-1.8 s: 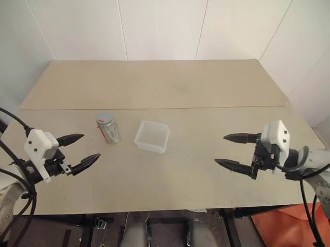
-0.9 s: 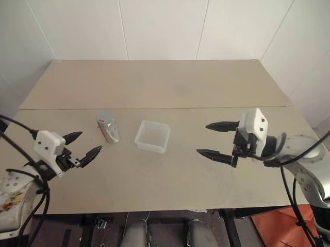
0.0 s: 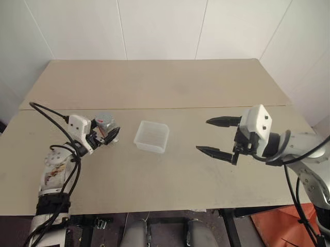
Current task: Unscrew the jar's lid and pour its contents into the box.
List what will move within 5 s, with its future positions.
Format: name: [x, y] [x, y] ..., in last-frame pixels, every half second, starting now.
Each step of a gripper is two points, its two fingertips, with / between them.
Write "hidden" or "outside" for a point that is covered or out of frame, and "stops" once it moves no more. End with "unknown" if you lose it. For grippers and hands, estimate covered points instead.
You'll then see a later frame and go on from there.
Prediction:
silver jar: [108, 129] [110, 128] [126, 119] [149, 119] [148, 121] [146, 129] [145, 126] stops
grey lid with red mark: [104, 117] [107, 116] [121, 102] [145, 103] [145, 105] [144, 115] [142, 112] stops
left gripper: [102, 118]/[120, 127] [106, 116]/[122, 124] [137, 107]/[140, 120] [159, 108]/[160, 123] [158, 110]/[159, 125] [157, 119]/[158, 135] [156, 116]/[157, 130] stops
right gripper: [206, 122]/[195, 147] [201, 115]/[190, 141] [157, 92]/[148, 121] [144, 90]/[131, 113] [140, 96]/[132, 113] [133, 107]/[137, 128] [150, 97]/[147, 123] [142, 94]/[131, 118] [141, 94]/[128, 119] [143, 94]/[131, 121] [139, 94]/[128, 118]

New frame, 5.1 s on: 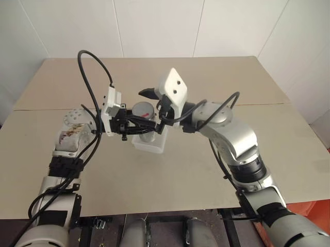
silver jar: [145, 124] [138, 125] [145, 124] [145, 123] [142, 122] [142, 123] [142, 124] [142, 125] [129, 119] [138, 115] [134, 115]
grey lid with red mark: [143, 110] [135, 111] [143, 110] [142, 109] [139, 108] [139, 109] [139, 110] [147, 103] [193, 116] [200, 132] [196, 138]
left gripper: [156, 114]/[157, 129] [148, 115]/[151, 128] [156, 114]/[157, 129] [155, 113]/[157, 128] [152, 112]/[154, 126] [152, 113]/[154, 127] [153, 114]/[154, 129] [153, 115]/[155, 129] [140, 109]/[143, 121] [148, 105]/[152, 118] [144, 105]/[147, 119]
right gripper: [138, 93]/[126, 117] [187, 82]/[170, 100] [141, 99]/[128, 126] [147, 97]/[135, 122] [154, 96]/[142, 118] [148, 98]/[137, 118] [143, 100]/[132, 119] [148, 95]/[138, 110] [196, 111]/[185, 120] [203, 127]/[192, 135] [201, 122]/[188, 135]

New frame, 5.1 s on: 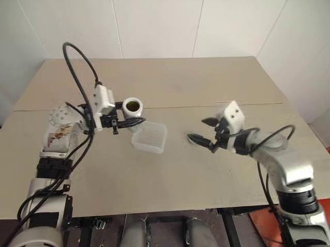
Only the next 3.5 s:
silver jar: [134, 115] [135, 87] [150, 100] [143, 96] [119, 104] [119, 121] [120, 125] [121, 128]
small brown piece: hidden hidden [156, 136] hidden [146, 149] stops
left gripper: [143, 105]/[146, 119] [144, 90]/[148, 84] [158, 105]/[162, 103] [150, 99]/[156, 97] [117, 97]/[131, 102] [111, 115]/[128, 122] [105, 124]/[123, 134] [100, 132]/[119, 144]
right gripper: [201, 121]/[187, 135] [186, 118]/[177, 138] [186, 115]/[176, 137] [185, 114]/[175, 136] [185, 115]/[176, 137] [186, 118]/[176, 138] [188, 121]/[178, 142] [193, 125]/[184, 145]

